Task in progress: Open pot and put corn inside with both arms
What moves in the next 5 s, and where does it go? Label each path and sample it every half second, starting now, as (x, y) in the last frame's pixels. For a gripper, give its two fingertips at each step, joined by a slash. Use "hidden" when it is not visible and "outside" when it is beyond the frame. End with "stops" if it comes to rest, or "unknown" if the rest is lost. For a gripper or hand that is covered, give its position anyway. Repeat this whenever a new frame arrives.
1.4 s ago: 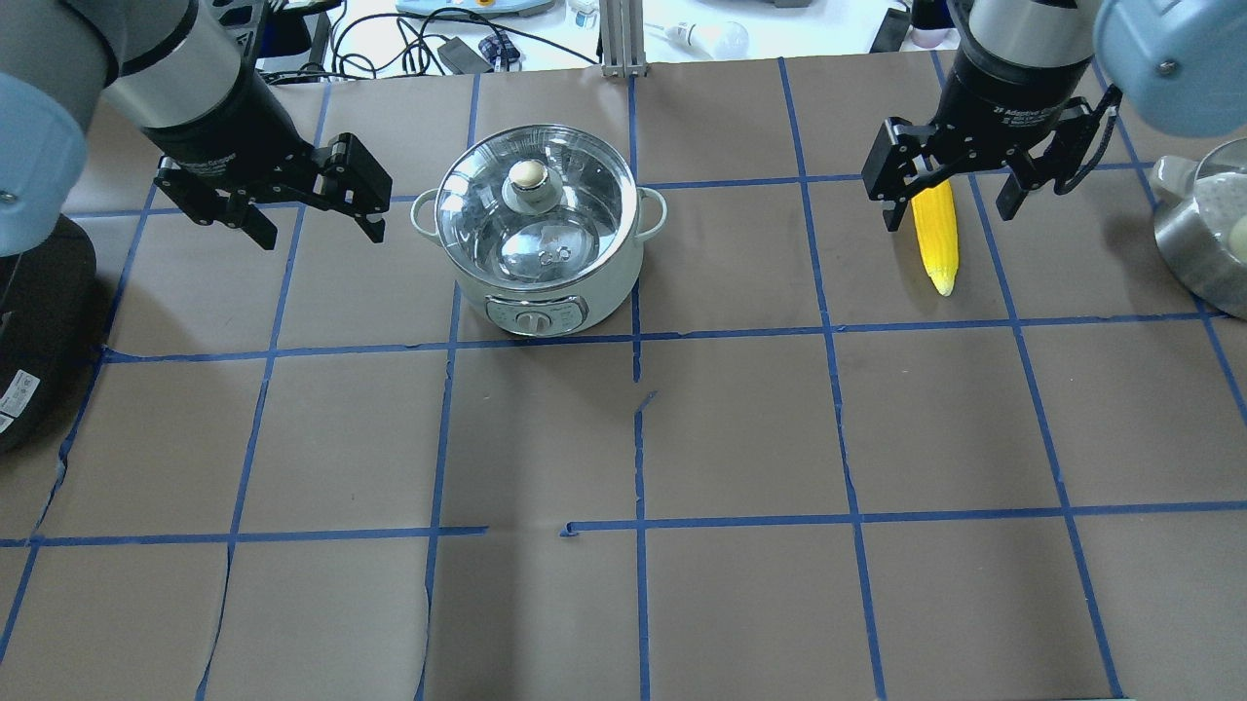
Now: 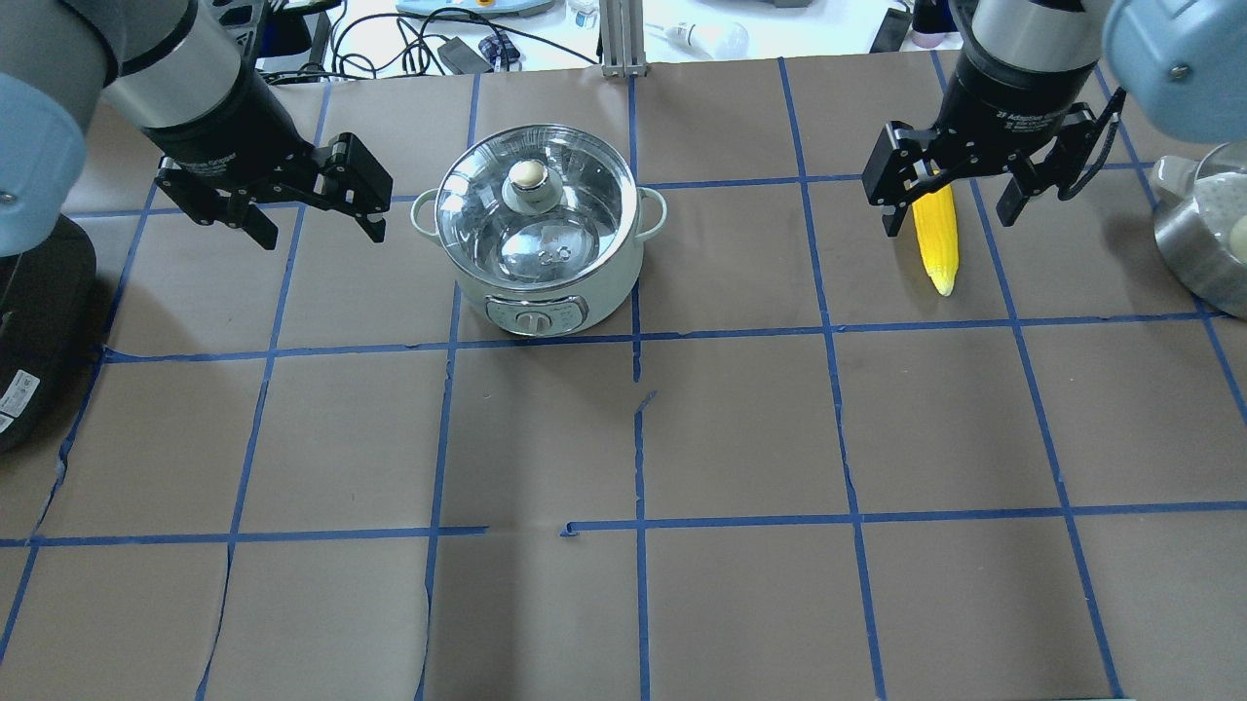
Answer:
glass pot lid: (536, 204) (536, 204) (536, 204) (536, 204) (536, 204) (536, 204) (536, 204) (528, 191) (426, 166) (314, 210) (264, 294)
yellow corn cob: (935, 232) (935, 232) (935, 232) (935, 232) (935, 232) (935, 232) (935, 232) (935, 232) (937, 227) (906, 181) (695, 129)
robot's left gripper: (280, 242)/(379, 235) (283, 240)/(381, 231) (303, 193)/(397, 181) (412, 139)/(496, 127) (488, 138)/(564, 134) (493, 171)/(565, 169) (503, 178)/(557, 176) (500, 158)/(540, 156) (399, 132)/(439, 126) (281, 183)/(320, 179) (232, 270)/(268, 268)
robot's right gripper: (892, 229)/(997, 220) (889, 226)/(995, 218) (884, 231)/(989, 223) (888, 226)/(993, 219) (893, 178)/(983, 176) (897, 163)/(974, 164) (904, 191)/(974, 195) (903, 218)/(969, 224) (916, 225)/(952, 230) (881, 171)/(915, 174) (671, 112)/(705, 111)

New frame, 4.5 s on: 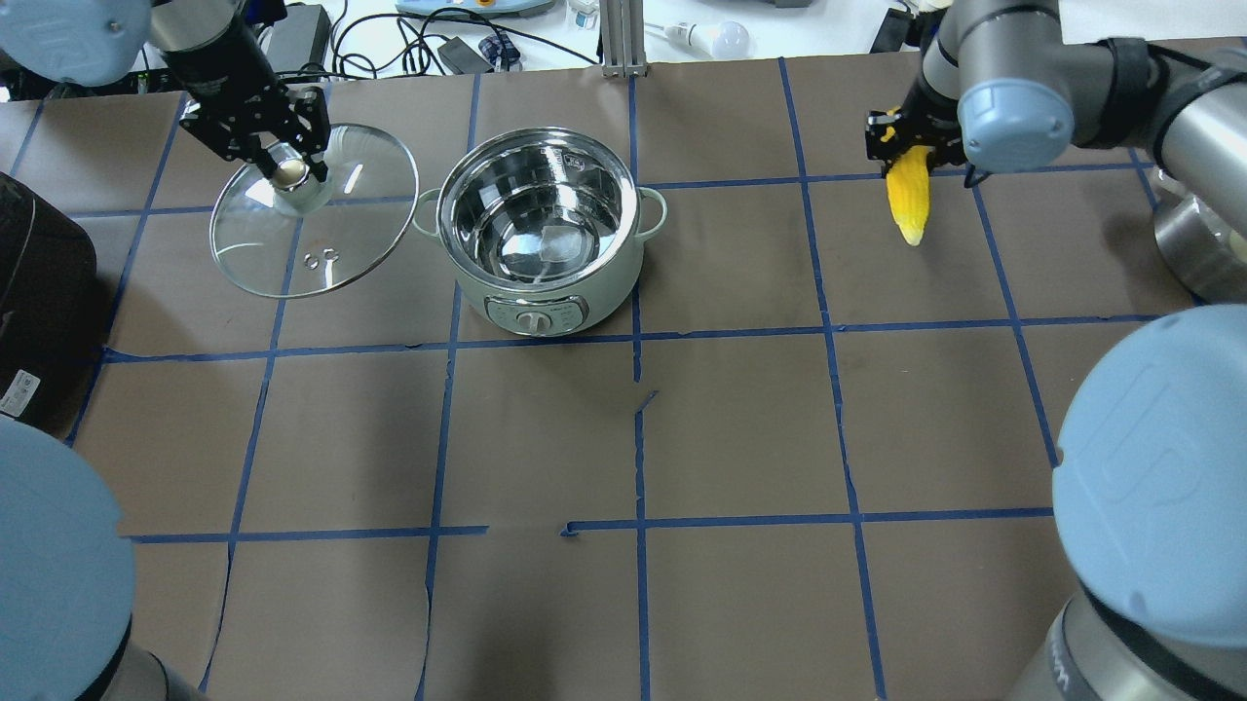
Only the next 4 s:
glass pot lid: (314, 210) (264, 294) (274, 342) (281, 354) stops
yellow corn cob: (906, 181) (695, 129) (568, 161) (534, 202) (537, 223) stops
robot's left gripper: (281, 183)/(320, 179) (232, 270)/(268, 268) (247, 323)/(281, 323) (244, 331)/(288, 332) (216, 282)/(286, 287) (257, 198)/(335, 204) (348, 188)/(439, 186) (366, 204)/(467, 199) (297, 193)/(404, 190)
robot's right gripper: (881, 171)/(915, 174) (671, 112)/(705, 111) (548, 145)/(576, 140) (520, 188)/(548, 184) (500, 187)/(566, 177) (549, 157)/(628, 146) (701, 138)/(794, 139) (826, 202)/(926, 199) (848, 223)/(951, 220)

